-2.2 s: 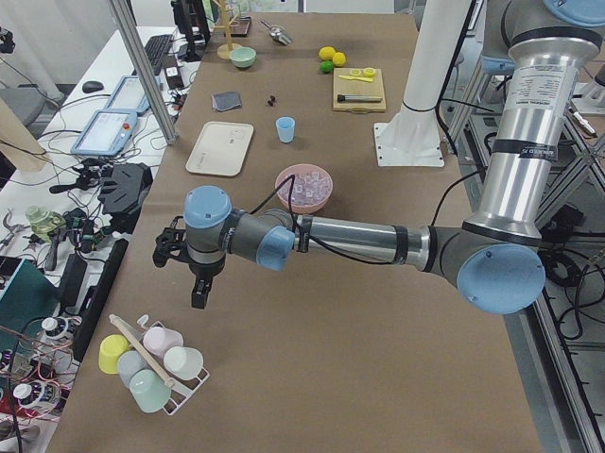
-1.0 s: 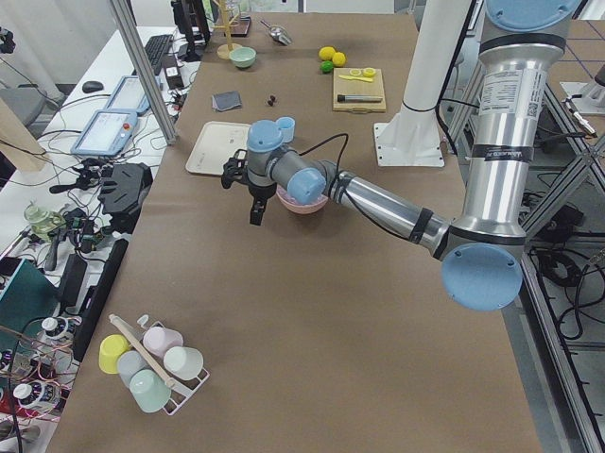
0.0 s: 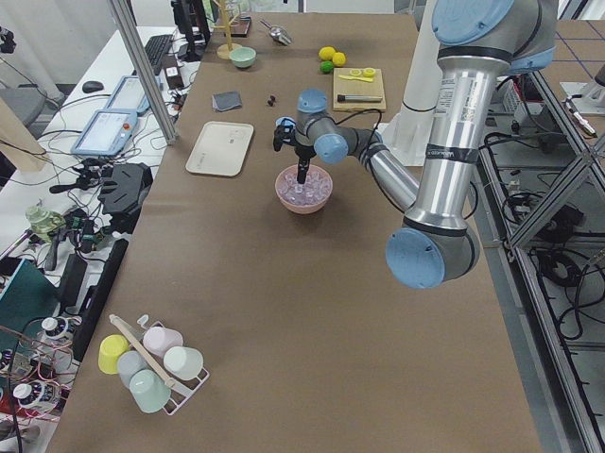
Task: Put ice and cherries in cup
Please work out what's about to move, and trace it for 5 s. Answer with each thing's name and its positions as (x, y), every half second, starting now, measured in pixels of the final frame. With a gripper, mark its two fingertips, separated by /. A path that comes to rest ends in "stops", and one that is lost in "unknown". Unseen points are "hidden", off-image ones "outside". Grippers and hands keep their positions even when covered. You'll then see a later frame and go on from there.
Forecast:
clear ice cube: (306, 196) (306, 196) (306, 196) (306, 196) (306, 196) (306, 196) (306, 196) (304, 194) (302, 191) (288, 155) (273, 120)
robot's left gripper: (301, 183)/(305, 163) (297, 187)/(300, 171) (302, 191)/(304, 177) (305, 195)/(307, 182) (304, 197)/(306, 185) (306, 201)/(308, 190) (308, 198)/(309, 189) (309, 198)/(309, 193) (301, 191)/(301, 186) (277, 148)/(278, 143) (271, 117)/(272, 112)

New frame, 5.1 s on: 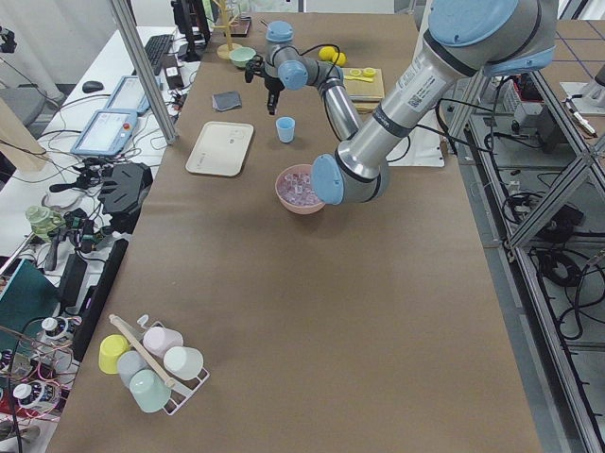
robot's left gripper: (272, 115)/(273, 110) (281, 113)/(282, 109) (284, 118)/(286, 113) (284, 123)/(286, 119) (276, 125)/(280, 114) (272, 148)/(277, 131) (287, 178)/(288, 158) (295, 192)/(296, 174) (296, 202)/(298, 183) (298, 195)/(300, 181) (299, 189)/(299, 183)

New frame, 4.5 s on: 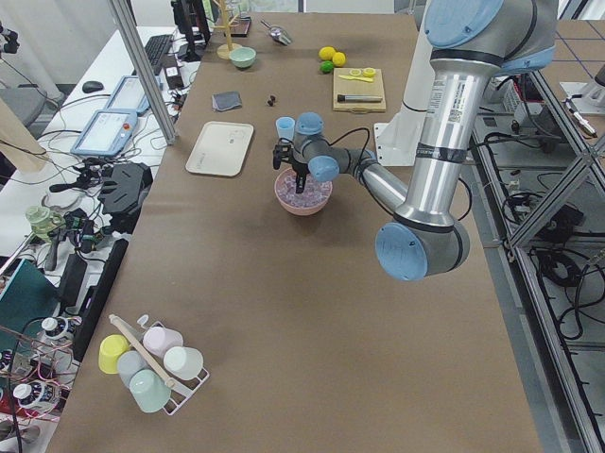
robot's left gripper: (298, 195)/(300, 182) (299, 188)/(299, 182) (292, 178)/(293, 173) (268, 124)/(270, 119) (274, 108)/(275, 104) (276, 113)/(278, 109) (278, 118)/(279, 114) (278, 122)/(283, 113) (284, 140)/(290, 124) (289, 178)/(298, 160) (284, 192)/(294, 175)

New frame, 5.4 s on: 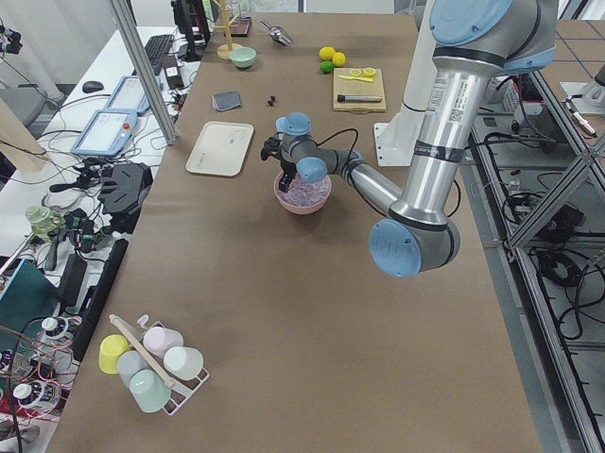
robot's left gripper: (284, 193)/(293, 177) (288, 187)/(291, 180) (285, 182)/(289, 175) (272, 147)/(275, 140) (275, 110)/(278, 104) (279, 114)/(282, 109) (280, 122)/(284, 117) (280, 122)/(287, 111) (264, 145)/(273, 128) (242, 194)/(254, 173) (222, 262)/(237, 236)
robot's right gripper: outside outside outside outside outside outside outside outside outside outside (293, 14)/(291, 8)

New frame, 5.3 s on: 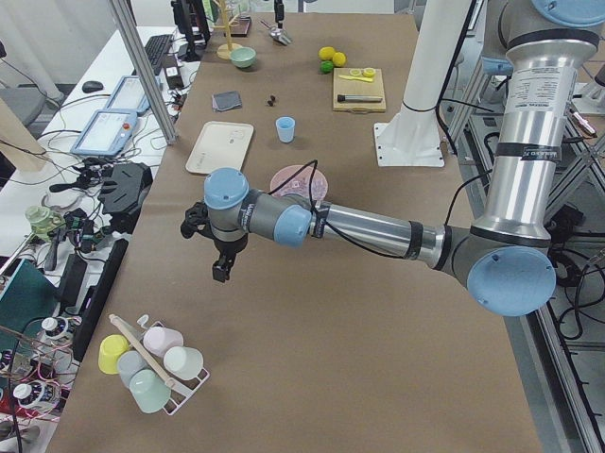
robot's left gripper: (226, 278)/(241, 250) (219, 271)/(233, 243) (213, 262)/(228, 234) stops
robot's right gripper: (280, 33)/(278, 26) (270, 64)/(268, 56) (270, 81)/(267, 72) (273, 94)/(270, 84) (275, 100)/(271, 90) (274, 101)/(270, 92) (274, 103)/(271, 94) (274, 103)/(272, 98) (274, 103)/(273, 100) (272, 98)/(272, 96) (273, 92)/(274, 90)

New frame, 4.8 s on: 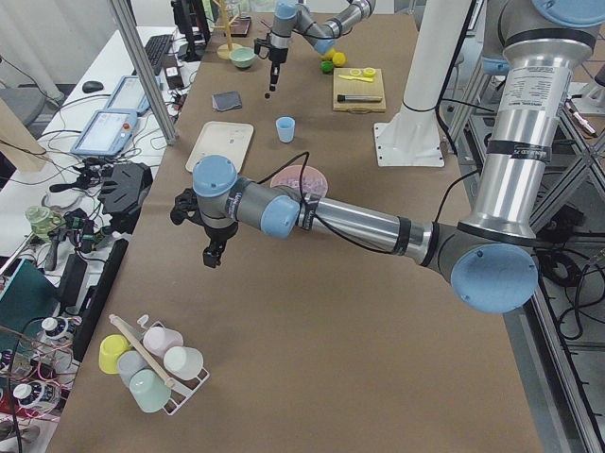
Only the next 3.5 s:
dark red cherries: (269, 93) (275, 102) (281, 111) hidden hidden hidden hidden hidden
robot's left gripper: (217, 262)/(232, 234) (217, 261)/(232, 233) (217, 258)/(232, 230) (217, 258)/(232, 230) (219, 260)/(233, 232) (219, 272)/(232, 243) (224, 293)/(236, 262) (228, 310)/(239, 278)
robot's right gripper: (272, 92)/(272, 90) (278, 99)/(278, 98) (286, 110)/(286, 109) (288, 115)/(288, 112) (283, 113)/(284, 105) (253, 75)/(253, 64) (252, 24)/(249, 17) (260, 13)/(255, 7)

